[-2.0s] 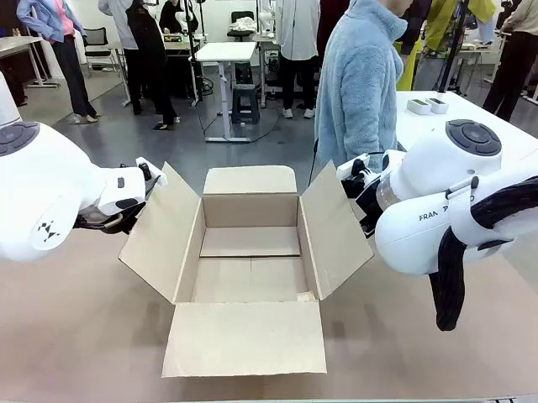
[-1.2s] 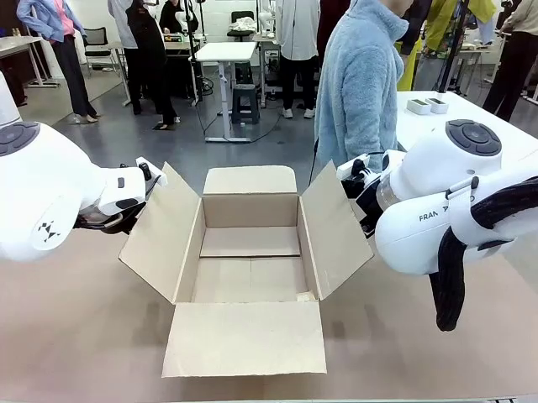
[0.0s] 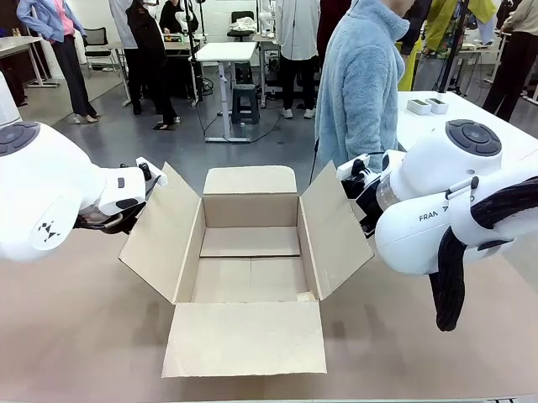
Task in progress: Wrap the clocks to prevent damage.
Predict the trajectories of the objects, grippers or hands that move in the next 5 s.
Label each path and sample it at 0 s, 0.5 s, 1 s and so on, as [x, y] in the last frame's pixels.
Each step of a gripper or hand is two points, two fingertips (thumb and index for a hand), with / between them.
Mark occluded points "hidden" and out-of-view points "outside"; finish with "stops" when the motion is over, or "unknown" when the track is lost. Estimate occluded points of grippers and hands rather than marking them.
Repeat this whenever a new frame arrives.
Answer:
small white clock: [419, 107] [419, 107] hidden [419, 107] [419, 107] hidden hidden hidden hidden [461, 129] [459, 132]
hand on the right: outside outside outside outside outside outside outside [424, 102]/[437, 93] [439, 118]/[455, 109] [454, 134]/[473, 124] [453, 120]/[470, 116]
robot's left gripper: [163, 249]/[136, 231] [137, 219]/[107, 202] [107, 164]/[75, 142] [103, 157]/[70, 134] [106, 140]/[93, 123] [68, 135]/[78, 123] [53, 132]/[66, 121] [54, 139]/[64, 130] [60, 140]/[64, 137] [61, 138]/[61, 138] [64, 135]/[64, 135]
robot's right gripper: [372, 228]/[344, 247] [391, 202]/[360, 219] [405, 125]/[369, 146] [407, 116]/[370, 138] [399, 104]/[370, 120] [413, 108]/[401, 116] [423, 105]/[414, 111] [416, 112]/[414, 113] [415, 116]/[414, 117] [413, 119]/[413, 119] [413, 120]/[413, 120]

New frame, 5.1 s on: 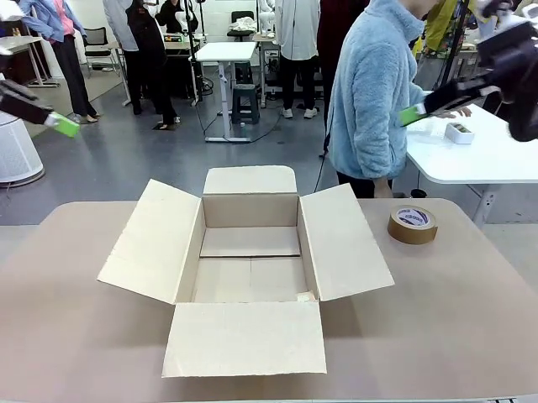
hand on the right: [453, 117]/[469, 114] [431, 103]/[444, 101] outside outside outside outside outside outside outside outside outside
robot's left gripper: [72, 133]/[72, 133] [140, 157]/[140, 157] [154, 210]/[154, 210] [150, 224]/[150, 224] [149, 237]/[149, 237] [159, 250]/[159, 250] [160, 255]/[159, 255] stops
robot's right gripper: [405, 120]/[405, 120] [331, 148]/[331, 148] [341, 208]/[341, 208] [344, 229]/[343, 229] [348, 247]/[348, 247] [344, 261]/[344, 261] stops

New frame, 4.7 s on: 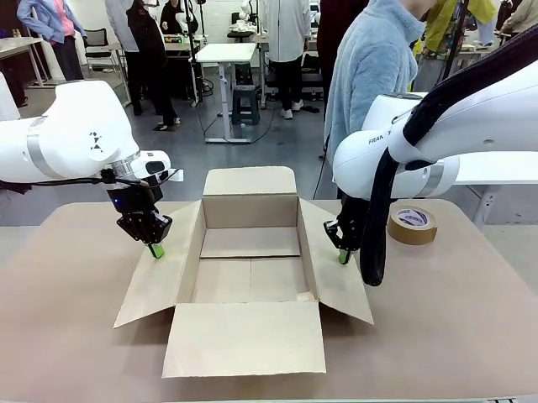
hand on the left: outside outside outside outside outside outside [509, 152]/[520, 151] [515, 154]/[526, 156] [525, 158]/[536, 164] [531, 156]/[536, 155] outside

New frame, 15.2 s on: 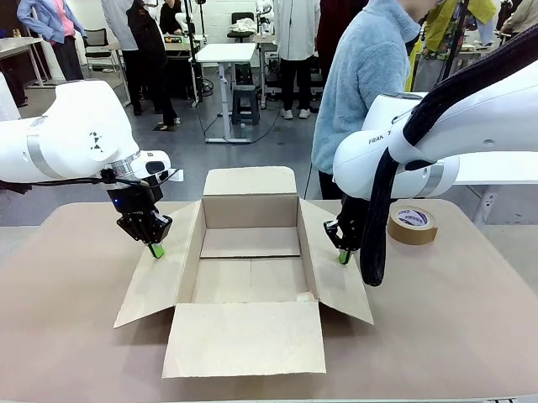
bubble wrap bundle: hidden hidden hidden hidden [308, 150] [273, 163] [249, 206] [248, 255] stops
hand on the left: outside outside outside [345, 127]/[341, 137] [290, 136]/[281, 151] [254, 148]/[241, 163] [228, 187]/[214, 203] [229, 233]/[215, 246] [230, 202]/[221, 215] [216, 203]/[209, 214] [201, 204]/[198, 213]
hand on the right: outside outside outside [347, 120]/[360, 130] [313, 131]/[328, 145] [284, 143]/[301, 159] [261, 182]/[283, 200] [259, 223]/[281, 242] [265, 196]/[280, 208] outside outside
robot's left gripper: [159, 254]/[159, 254] [159, 254]/[159, 254] [159, 254]/[159, 254] [159, 254]/[159, 254] [159, 254]/[159, 254] [159, 254]/[159, 254] [159, 254]/[159, 254] [159, 254]/[159, 254] [159, 254]/[159, 254] [159, 250]/[159, 250] [113, 198]/[113, 198]
robot's right gripper: [343, 261]/[343, 261] [343, 261]/[343, 261] [343, 261]/[343, 261] [343, 261]/[343, 261] [343, 261]/[343, 261] [343, 261]/[343, 261] [343, 261]/[343, 261] [343, 261]/[343, 261] [343, 261]/[343, 261] [344, 257]/[344, 257] [400, 214]/[399, 214]

